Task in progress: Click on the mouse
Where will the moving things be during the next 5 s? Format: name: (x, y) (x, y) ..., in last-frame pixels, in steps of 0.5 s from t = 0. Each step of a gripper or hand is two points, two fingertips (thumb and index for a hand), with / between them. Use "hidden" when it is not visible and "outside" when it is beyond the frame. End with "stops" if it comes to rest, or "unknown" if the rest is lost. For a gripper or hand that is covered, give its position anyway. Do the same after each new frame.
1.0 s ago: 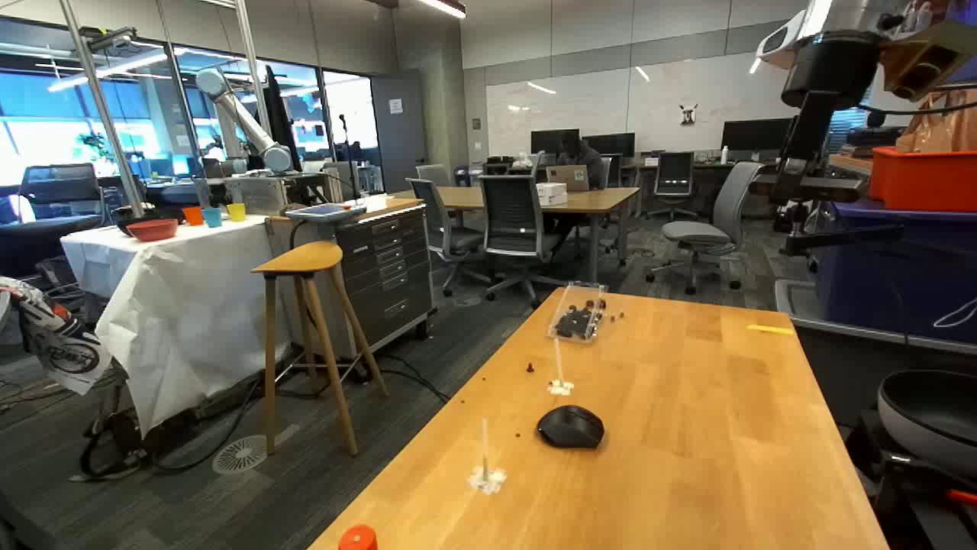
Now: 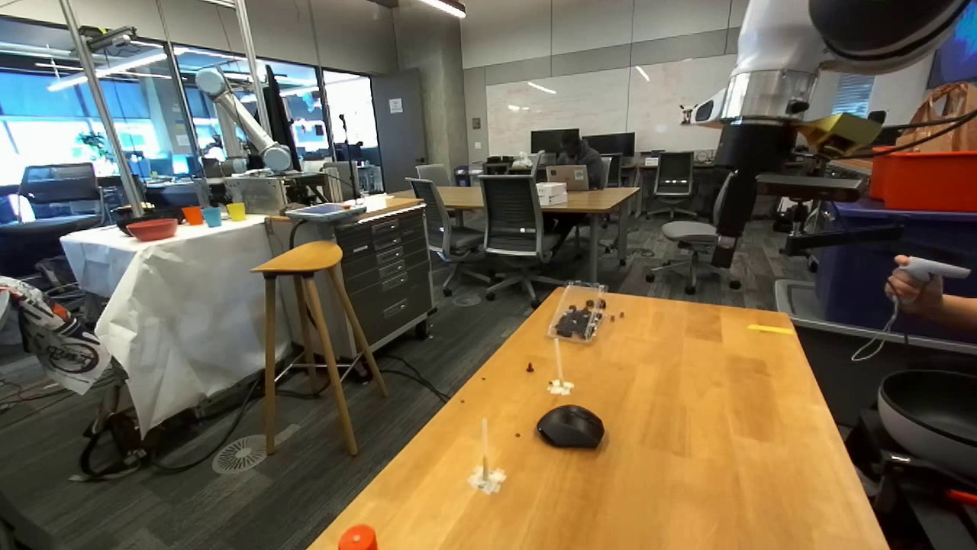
human hand: (899, 258)/(895, 273) (885, 286)/(879, 301) (875, 306)/(868, 322) (865, 322)/(859, 339) (859, 333)/(853, 350) (858, 339)/(852, 358) (870, 332)/(866, 348) (892, 289)/(886, 304) (915, 258)/(911, 273) (930, 221)/(923, 239) (927, 205)/(928, 223)
gripper: (724, 259)/(721, 268) (680, 310)/(676, 318) (642, 358)/(642, 358) (625, 386)/(625, 386) (611, 404)/(610, 404) (599, 419)/(599, 419) (597, 418)/(597, 419) (591, 407)/(591, 407) (587, 366)/(587, 366) (602, 317)/(602, 317) (632, 265)/(624, 272)

